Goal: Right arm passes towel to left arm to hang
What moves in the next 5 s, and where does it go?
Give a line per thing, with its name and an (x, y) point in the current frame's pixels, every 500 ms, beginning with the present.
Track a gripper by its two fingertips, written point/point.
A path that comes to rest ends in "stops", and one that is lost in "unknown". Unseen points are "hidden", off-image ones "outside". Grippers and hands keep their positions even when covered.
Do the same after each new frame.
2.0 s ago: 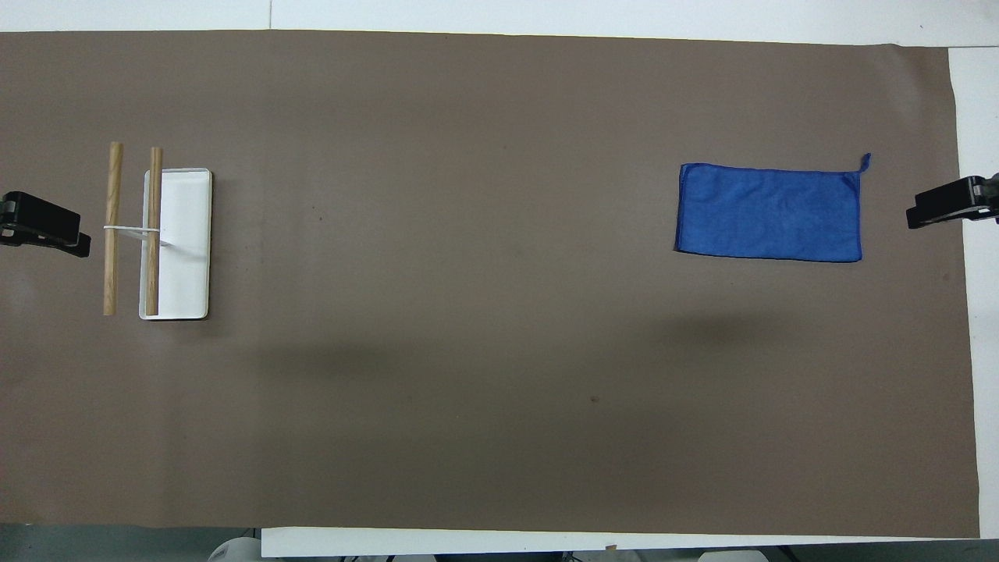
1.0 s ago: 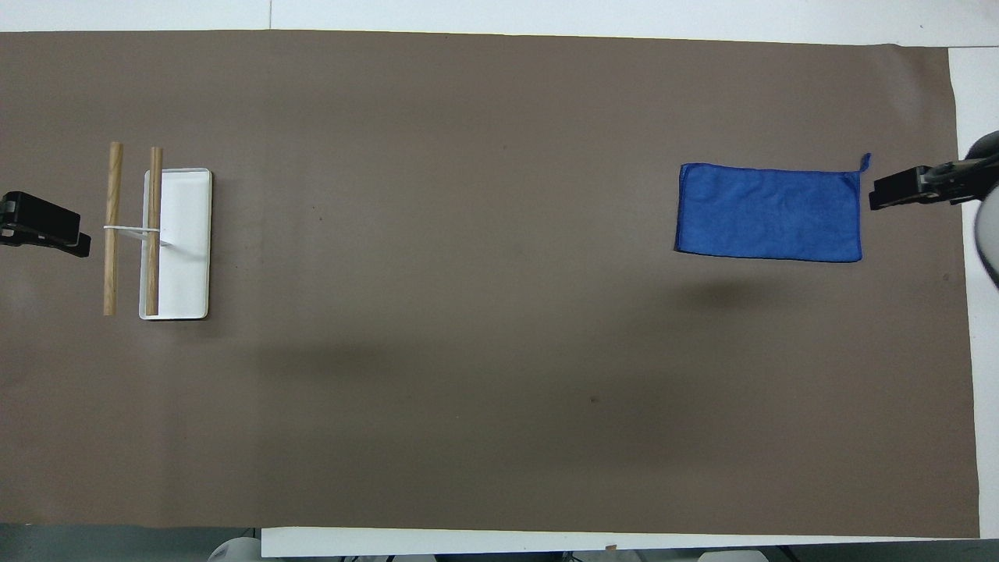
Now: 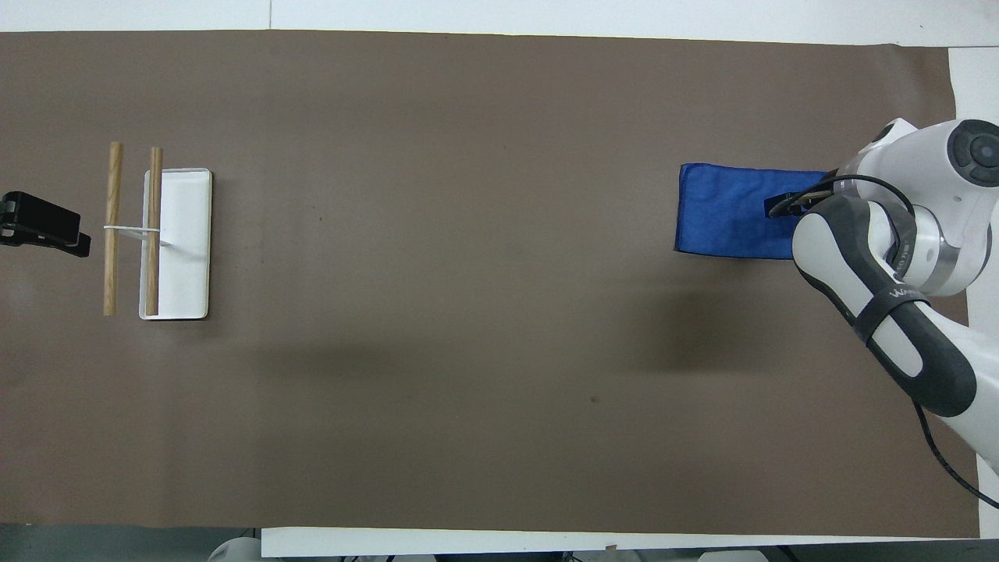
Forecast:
blue towel: (770, 212) (770, 212) (761, 216) (744, 219) (671, 222) (540, 223) (394, 196) (334, 189) (320, 194) stops
left gripper: (89, 247)/(81, 244) (89, 247)/(81, 244) (89, 247)/(81, 244) (89, 247)/(81, 244) (103, 240)/(83, 254) (136, 225)/(88, 280) (211, 204)/(206, 283) (255, 195)/(271, 277) (278, 190)/(295, 265) (287, 179)/(284, 233) (282, 198)/(280, 206)
right gripper: (765, 205)/(773, 212) (761, 210)/(769, 216) (761, 210)/(765, 214) (748, 205)/(753, 209) (678, 192)/(683, 199) (555, 178)/(558, 187) (416, 161)/(417, 169) (360, 161)/(360, 169) (345, 165)/(347, 173) stops

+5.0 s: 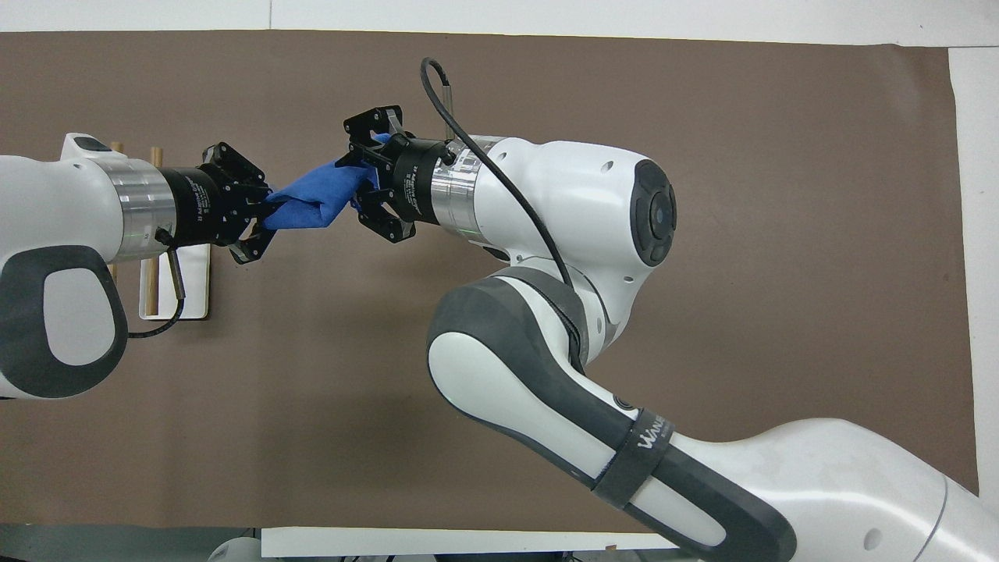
blue towel: (320, 194) (314, 189) (304, 202) (268, 198) (220, 201) (221, 208) (191, 205) (163, 194) (147, 192) (132, 192) (124, 203)
left gripper: (283, 198)/(281, 206) (277, 193)/(275, 200) (268, 164)/(265, 172) (217, 159)/(214, 166) (196, 166)/(193, 171) (177, 162)/(174, 168) (131, 160)/(129, 166) (91, 149)/(90, 155) (73, 146)/(72, 152) (45, 146)/(45, 151) (31, 179)/(31, 184)
right gripper: (345, 165)/(347, 173) (332, 157)/(338, 190) (350, 120)/(372, 202) (483, 163)/(486, 180) (709, 179)/(711, 193) (851, 208)/(857, 211) (874, 212)/(881, 212) stops

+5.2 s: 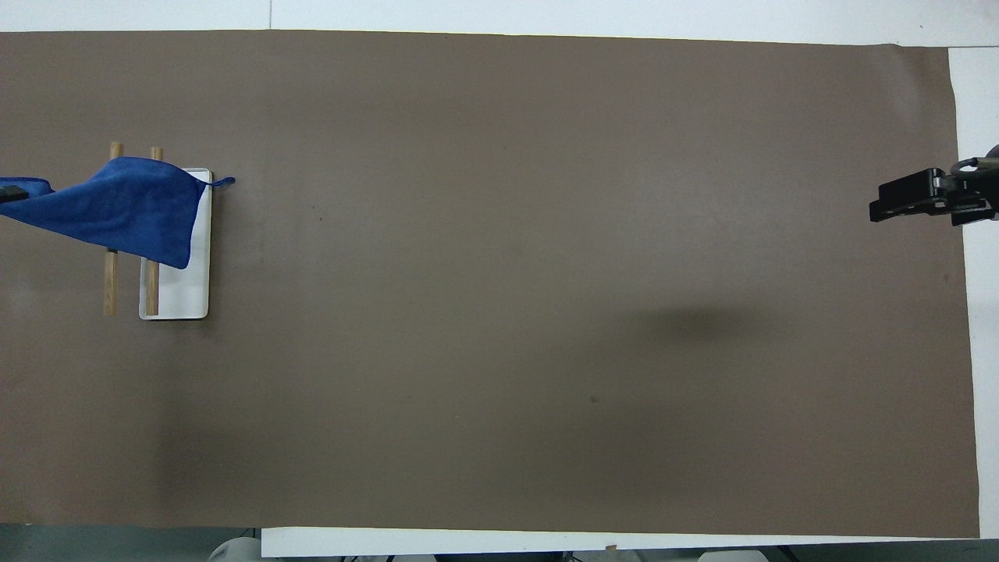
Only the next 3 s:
blue towel: (122, 208) (130, 217) (140, 224) (153, 225) stops
left gripper: (28, 192)/(28, 197) (36, 203)/(34, 212) (27, 203)/(20, 225) outside (45, 198)/(38, 197) (94, 246)/(86, 243) (100, 251)/(92, 248)
right gripper: (869, 211)/(877, 211) (879, 207)/(887, 207) (881, 208)/(889, 208) (886, 212)/(892, 212) (899, 222)/(906, 221) (921, 223)/(927, 222) (913, 223)/(921, 222)

